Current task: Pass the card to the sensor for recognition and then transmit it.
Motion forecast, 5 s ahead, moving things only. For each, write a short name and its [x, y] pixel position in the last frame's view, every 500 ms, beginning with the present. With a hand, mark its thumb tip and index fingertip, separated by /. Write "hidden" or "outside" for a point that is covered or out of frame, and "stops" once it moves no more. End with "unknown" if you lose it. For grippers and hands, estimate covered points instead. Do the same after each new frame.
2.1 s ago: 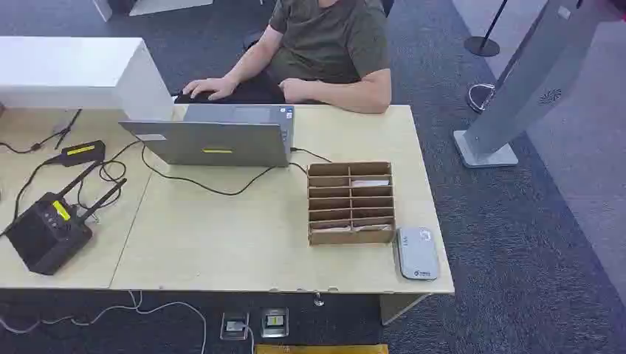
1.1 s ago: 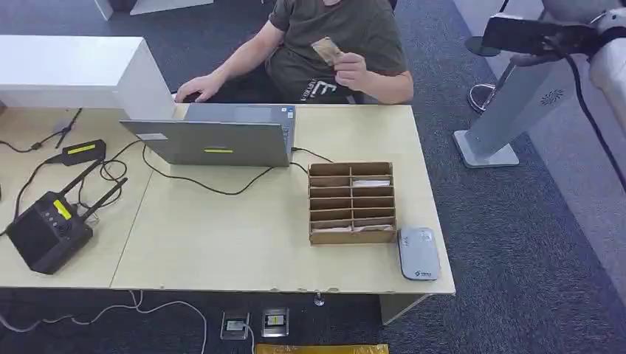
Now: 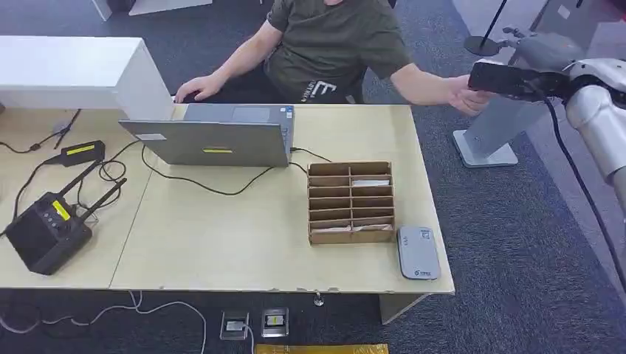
tan printed card: hidden [503, 66] hidden hidden [468, 174] [460, 198] [466, 185] [475, 160] [485, 135] [453, 99] [415, 67]
robot hand: [497, 46]/[504, 29] [503, 55]/[502, 36] [493, 86]/[490, 69] [479, 133]/[478, 114] [469, 161]/[465, 147] [459, 190]/[454, 174] [464, 176]/[460, 158] [474, 150]/[470, 130] [483, 124]/[480, 102] [453, 83]/[450, 56] [416, 48]/[414, 17]
human hand on the left: [196, 99]/[177, 101] [196, 99]/[177, 101] [199, 98]/[181, 99] [205, 98]/[187, 96] [245, 101]/[233, 102] [264, 102]/[255, 107] stops
human hand on the right: [480, 78]/[491, 86] [435, 90]/[436, 100] [388, 103]/[383, 115] [362, 106]/[358, 122] [355, 110]/[352, 127] [354, 111]/[350, 128] [353, 112]/[349, 129] [353, 113]/[350, 129] [353, 113]/[350, 130] [370, 94]/[377, 104] [391, 74]/[401, 77]

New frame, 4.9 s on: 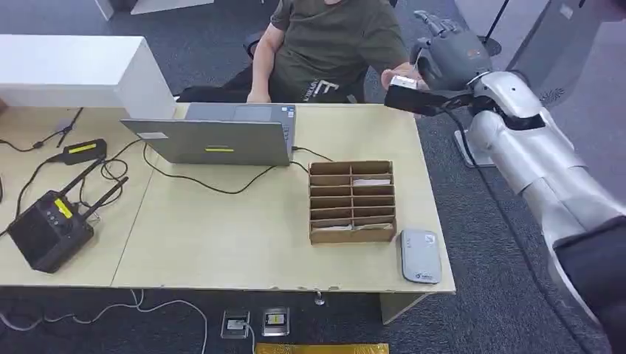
tan printed card: [417, 65] [392, 86] [354, 109] [324, 127] [318, 131] [317, 131] [319, 131] [322, 133] [321, 129] [321, 125] [322, 121]
robot hand: [418, 44]/[415, 13] [418, 68]/[417, 39] [431, 86]/[428, 54] [443, 100]/[439, 68] [446, 131]/[443, 94] [427, 214]/[428, 153] [412, 239]/[413, 178] [393, 242]/[396, 182] [383, 243]/[384, 183] [376, 245]/[376, 185] [372, 247]/[372, 189]
human hand on the right: [388, 73]/[406, 75] [385, 87]/[376, 91] [350, 107]/[350, 112] [323, 123]/[329, 129] [320, 126]/[324, 133] [319, 126]/[322, 133] [317, 126]/[318, 133] [323, 126]/[322, 134] [324, 124]/[321, 133] [325, 121]/[322, 130] [325, 117]/[322, 125]

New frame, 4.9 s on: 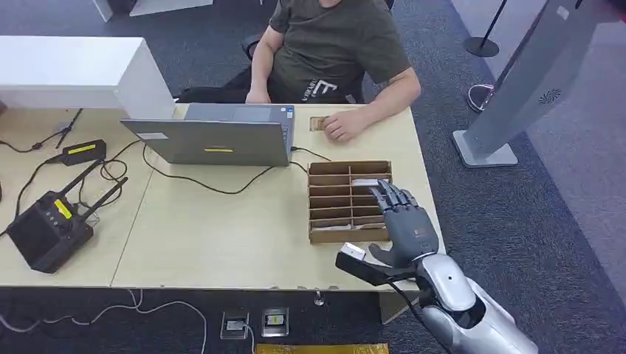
white card: [372, 229] [372, 229] [372, 229] [372, 229] [372, 229] [372, 229] [372, 229] [372, 229] [372, 230] [373, 227] [379, 133]
robot hand: [371, 246]/[371, 188] [375, 250]/[376, 193] [374, 246]/[373, 190] [373, 245]/[373, 190] [376, 244]/[377, 187] [373, 245]/[373, 190] [370, 245]/[368, 195] [370, 231]/[370, 209] [367, 229]/[370, 213] [365, 226]/[368, 211] [377, 129]/[379, 114]
human hand on the right: [326, 119]/[324, 127] [324, 110]/[319, 118] [327, 108]/[322, 116] [331, 105]/[325, 113] [332, 105]/[327, 113] [333, 108]/[327, 115] [332, 112]/[327, 119] [329, 121]/[324, 129] [329, 114]/[324, 122] [329, 113]/[325, 119] [332, 118]/[331, 127]

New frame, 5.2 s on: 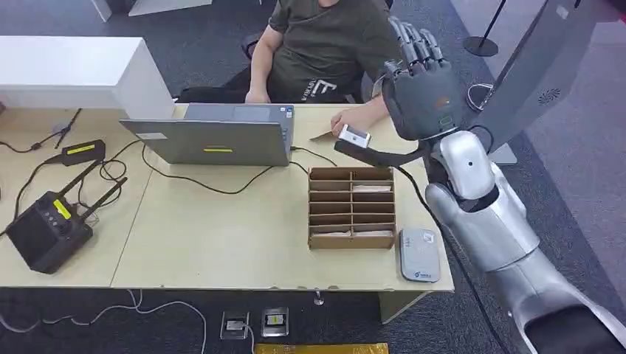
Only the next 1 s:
white card: [382, 86] [373, 61] [374, 79]
robot hand: [383, 81]/[385, 66] [371, 57]/[369, 40] [372, 74]/[371, 57]
human hand on the right: [334, 120]/[334, 131] [358, 58]/[370, 61] [368, 76]/[370, 90]

